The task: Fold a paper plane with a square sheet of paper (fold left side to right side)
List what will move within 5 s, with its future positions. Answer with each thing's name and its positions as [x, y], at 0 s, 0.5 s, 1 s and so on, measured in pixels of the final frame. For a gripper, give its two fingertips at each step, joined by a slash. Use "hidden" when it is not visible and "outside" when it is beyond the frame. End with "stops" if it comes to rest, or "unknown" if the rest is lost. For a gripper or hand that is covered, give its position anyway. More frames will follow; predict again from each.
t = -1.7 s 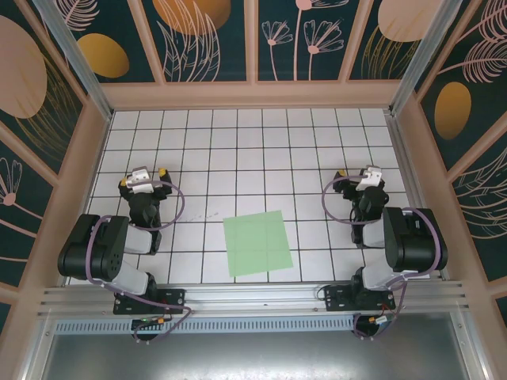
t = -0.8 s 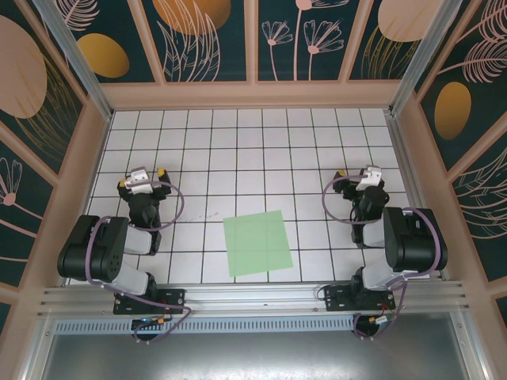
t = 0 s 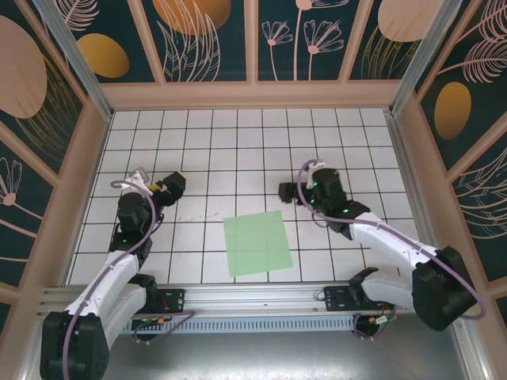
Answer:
light green paper sheet: [258, 243] [255, 236] [252, 230] [250, 221] [248, 210] [247, 201] [247, 201] [247, 199] [247, 198] [252, 193] [269, 172]
robot's left gripper: [161, 181]/[179, 172] [174, 192]/[191, 182] [173, 191]/[190, 181] [172, 193]/[190, 182] [187, 196]/[201, 187] [210, 196]/[221, 190] [226, 208]/[236, 204] [226, 210]/[235, 207] [226, 210]/[235, 207] [224, 199]/[236, 195] [209, 159]/[225, 162]
robot's right gripper: [284, 185]/[309, 184] [246, 233]/[270, 222] [246, 226]/[270, 217] [243, 198]/[266, 192] [244, 192]/[267, 186] [265, 178]/[289, 176] [258, 185]/[282, 183] [250, 182]/[274, 180] [245, 193]/[259, 191] [251, 192]/[258, 191] [266, 168]/[271, 165]

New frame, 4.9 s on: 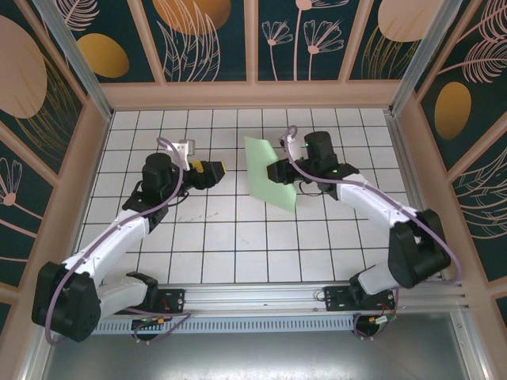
light green paper sheet: [269, 173] [268, 168] [266, 163] [268, 164] [264, 184] [263, 191] [265, 190] [268, 189] [274, 189] stops
robot's left gripper: [207, 163]/[224, 164] [228, 146]/[237, 159] [243, 161]/[243, 162] [246, 163]/[246, 164] [245, 185]/[246, 185] [244, 190]/[244, 190] [243, 188]/[246, 188] [254, 183]/[261, 179] [262, 184]/[269, 180] stops
robot's right gripper: [265, 171]/[271, 168] [265, 160]/[269, 155] [266, 163]/[269, 157] [285, 158]/[303, 151] [295, 171]/[311, 172] [285, 189]/[287, 190] [282, 192]/[285, 192] [282, 192]/[285, 193] [282, 192]/[285, 193] [283, 176]/[293, 179] [275, 182]/[283, 186]

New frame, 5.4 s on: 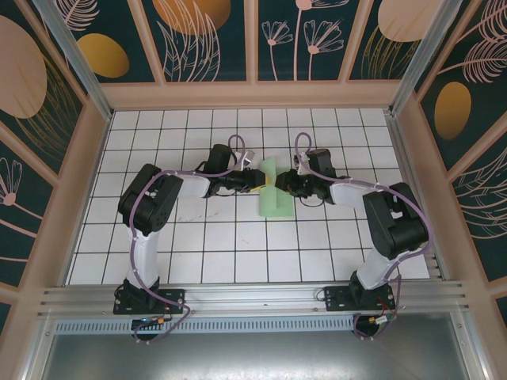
robot's left gripper: [265, 184]/[269, 182] [262, 181]/[268, 178] [251, 181]/[261, 178] [256, 183]/[268, 180] [264, 185]/[274, 183] stops
robot's right gripper: [274, 183]/[278, 186] [278, 182]/[278, 183] [286, 188]/[286, 188] [289, 189]/[290, 189] [289, 189]/[290, 189] [289, 189]/[290, 189] [287, 183]/[294, 185] [309, 170]/[320, 173] [317, 174]/[329, 178] [315, 177]/[326, 181] [313, 179]/[323, 183]

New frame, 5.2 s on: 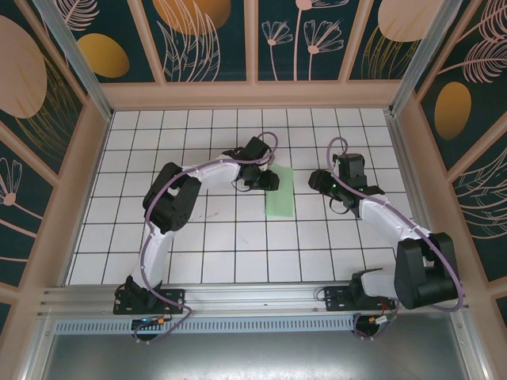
robot's left gripper: [265, 187]/[274, 187] [265, 187]/[274, 187] [265, 187]/[274, 187] [265, 187]/[274, 187] [264, 186]/[275, 187] [250, 174]/[260, 174] [275, 180]/[280, 180] [271, 189]/[276, 189] [262, 190]/[266, 190] [274, 181]/[278, 181] [273, 190]/[277, 189]
robot's right gripper: [312, 179]/[323, 183] [312, 179]/[323, 183] [299, 188]/[302, 189] [286, 188]/[287, 188] stops

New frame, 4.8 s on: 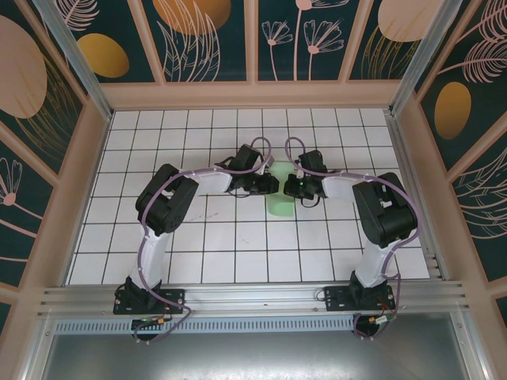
robot's left gripper: [274, 189]/[278, 189] [273, 190]/[277, 190] [273, 190]/[277, 190] [272, 190]/[276, 190] [266, 200]/[270, 200] [257, 208]/[261, 209] [269, 191]/[272, 191] [269, 198]/[272, 198] [263, 211]/[266, 212] [267, 192]/[269, 193] [275, 199]/[278, 200]
robot's right gripper: [286, 190]/[287, 191] [287, 190]/[287, 190] [281, 171]/[282, 171] [279, 176]/[279, 177] stops

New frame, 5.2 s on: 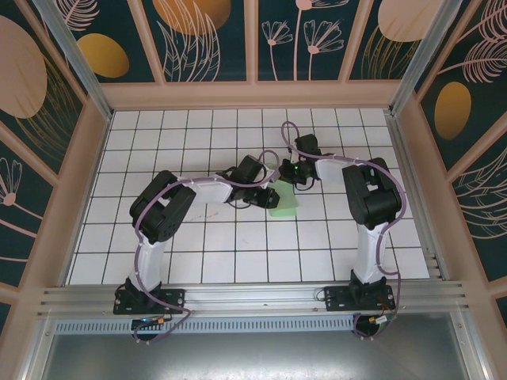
robot's left gripper: [276, 202]/[278, 203] [273, 210]/[275, 211] [268, 220]/[270, 221] [273, 189]/[275, 190] [269, 194]/[271, 194] stops
robot's right gripper: [279, 177]/[279, 177] [279, 177]/[279, 177] [279, 177]/[279, 177] [279, 177]/[279, 177] [280, 177]/[281, 177] [288, 183]/[291, 185] [289, 205]/[292, 206] [289, 205]/[292, 206] [290, 211]/[293, 212] [289, 213]/[292, 214] [288, 202]/[291, 203]

